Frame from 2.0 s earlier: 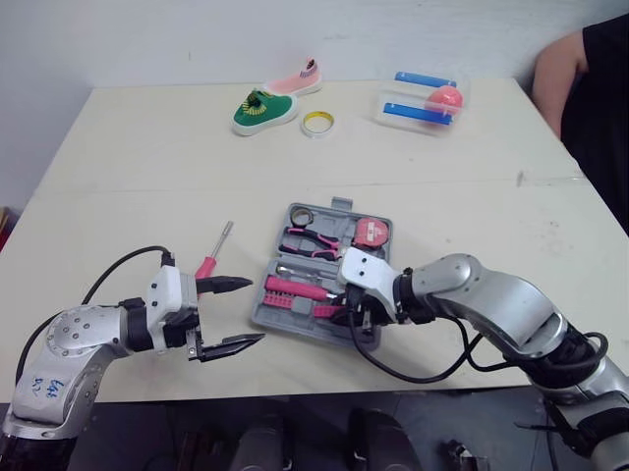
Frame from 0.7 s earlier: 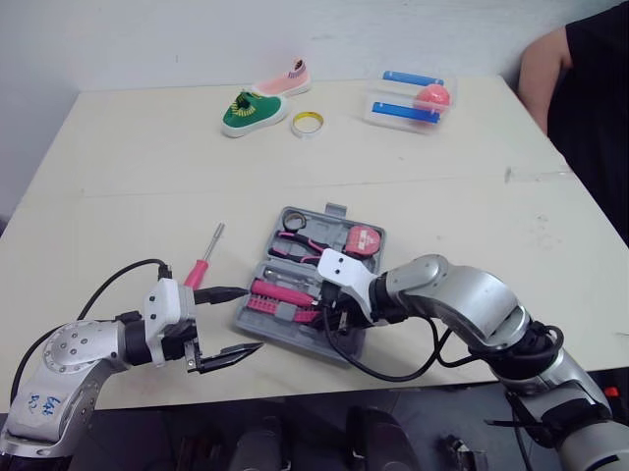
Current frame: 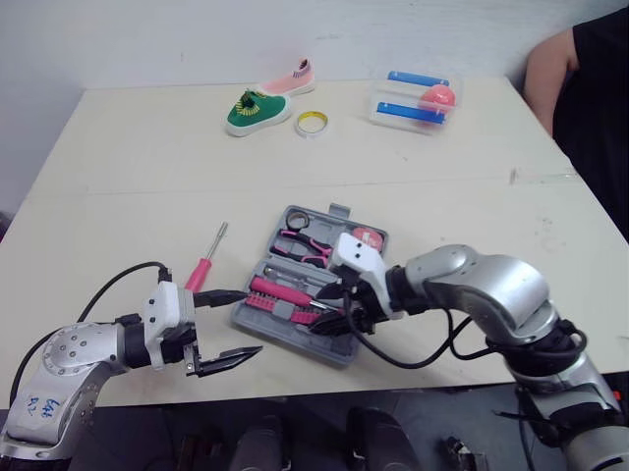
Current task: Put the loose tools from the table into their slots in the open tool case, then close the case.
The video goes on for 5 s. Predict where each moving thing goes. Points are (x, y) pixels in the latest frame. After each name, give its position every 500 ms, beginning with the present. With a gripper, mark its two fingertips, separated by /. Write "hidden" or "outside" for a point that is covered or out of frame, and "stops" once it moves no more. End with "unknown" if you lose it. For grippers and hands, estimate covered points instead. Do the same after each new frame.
grey plastic tool case: (312, 286) (309, 285) (308, 285) (307, 285) (310, 286) (310, 286) (310, 286) (314, 286) (320, 285) (323, 285) (325, 285)
pink-handled hammer: (304, 299) (302, 299) (301, 299) (300, 299) (303, 299) (303, 299) (304, 300) (307, 299) (313, 298) (316, 298) (318, 298)
pink-handled screwdriver: (203, 267) (201, 267) (200, 267) (200, 268) (201, 267) (201, 267) (202, 267) (206, 265) (211, 261) (212, 250) (253, 256)
left gripper: (249, 293)/(263, 347) (242, 281)/(255, 331) (241, 280)/(255, 330) (241, 280)/(255, 330) (210, 259)/(232, 305) (79, 291)/(117, 322) (36, 283)/(83, 306) (126, 248)/(167, 271) (186, 258)/(213, 273) (201, 253)/(216, 260) (237, 251)/(246, 266)
right gripper: (316, 295)/(309, 329) (306, 304)/(306, 311) (305, 310)/(305, 317) (305, 316)/(305, 323) (342, 274)/(343, 281) (474, 264)/(454, 287) (523, 244)/(493, 280) (466, 226)/(442, 270) (441, 235)/(422, 286) (429, 242)/(413, 296) (446, 252)/(430, 304)

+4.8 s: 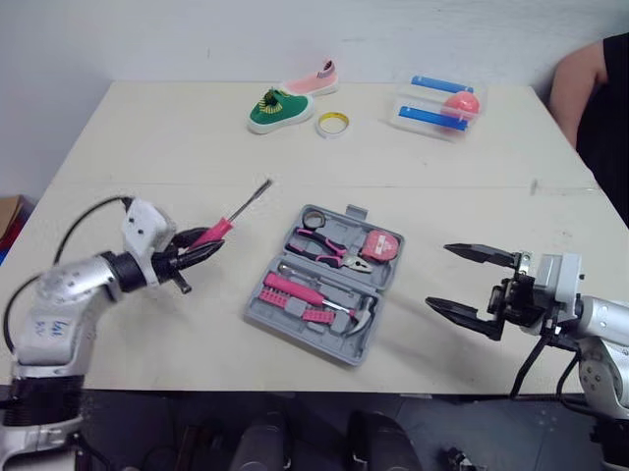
pink-handled screwdriver: (221, 228) (300, 299) (307, 321) (304, 324) (300, 325) (301, 326) (302, 327) (300, 326) (302, 328) (306, 332) (313, 337)
left gripper: (210, 229)/(225, 240) (278, 286)/(276, 305) (291, 304)/(284, 322) (296, 295)/(285, 326) (304, 285)/(288, 326) (306, 298)/(296, 322) (308, 311)/(305, 318) (284, 267)/(283, 272) (273, 250)/(272, 255) (273, 258)/(271, 263) (273, 268)/(271, 273)
right gripper: (443, 246)/(426, 299) (451, 261)/(435, 312) (444, 263)/(428, 314) (445, 265)/(428, 316) (447, 269)/(431, 320) (451, 274)/(435, 324) (455, 280)/(439, 328) (446, 281)/(433, 313) (424, 282)/(416, 301) (395, 282)/(392, 293) (372, 280)/(374, 286)

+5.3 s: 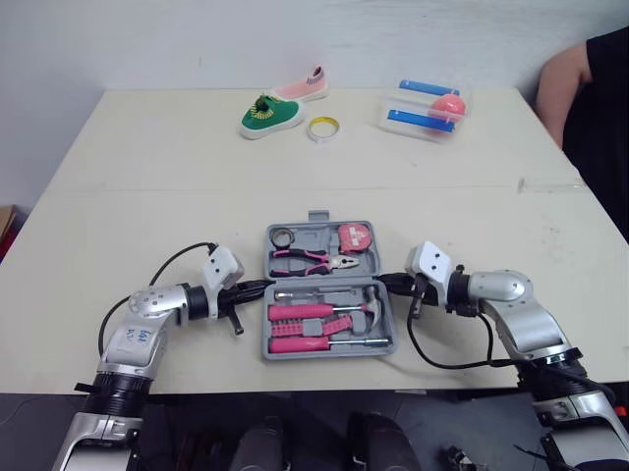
grey plastic tool case: (327, 290) (326, 288) (323, 287) (326, 287) (328, 287) (327, 287) (325, 285) (324, 276) (324, 252) (323, 273) (317, 287)
pink-handled hammer: (326, 310) (325, 307) (321, 306) (324, 306) (327, 306) (326, 305) (324, 303) (323, 297) (322, 278) (322, 282) hidden
pink-handled screwdriver: (325, 343) (323, 339) (319, 339) (322, 339) (325, 339) (324, 339) (321, 337) (320, 330) (319, 309) (318, 312) hidden
left gripper: (275, 282)/(272, 287) (273, 275)/(272, 280) (226, 268)/(227, 272) (215, 251)/(233, 261) (204, 234)/(238, 251) (246, 236)/(275, 245) (267, 247)/(281, 249) (274, 241)/(279, 243) (269, 217)/(274, 221) (258, 235)/(266, 241) (195, 235)/(218, 264)
right gripper: (374, 277)/(376, 282) (380, 280)/(382, 286) (436, 270)/(430, 280) (434, 254)/(417, 266) (431, 238)/(403, 253) (389, 245)/(368, 254) (375, 253)/(367, 259) (372, 241)/(368, 246) (377, 220)/(373, 225) (392, 242)/(382, 250) (422, 261)/(403, 289)

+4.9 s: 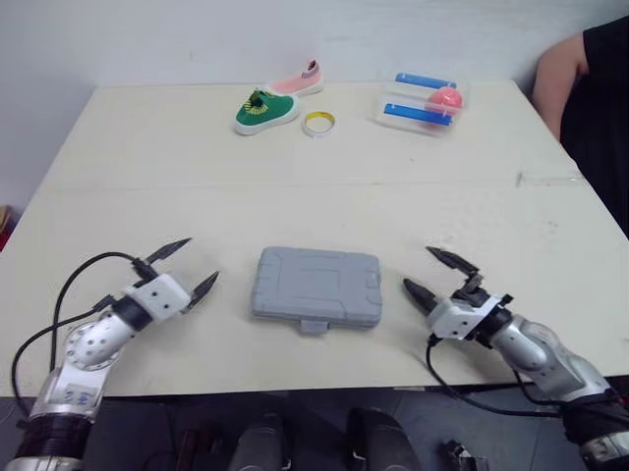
left gripper: (192, 237)/(219, 272) (209, 226)/(216, 235) (260, 234)/(262, 238) (278, 251)/(279, 256) (281, 281)/(280, 286) (313, 268)/(313, 273) (348, 254)/(349, 259) (362, 277)/(363, 281) (360, 278)/(360, 282) (355, 279)/(356, 283) (326, 261)/(327, 265)
right gripper: (426, 246)/(403, 279) (406, 320)/(402, 330) (375, 339)/(375, 344) (368, 322)/(368, 327) (366, 291)/(366, 295) (380, 289)/(380, 293) (391, 298)/(391, 302) (373, 304)/(373, 308) (356, 304)/(356, 308) (339, 301)/(339, 306) (387, 297)/(387, 302)

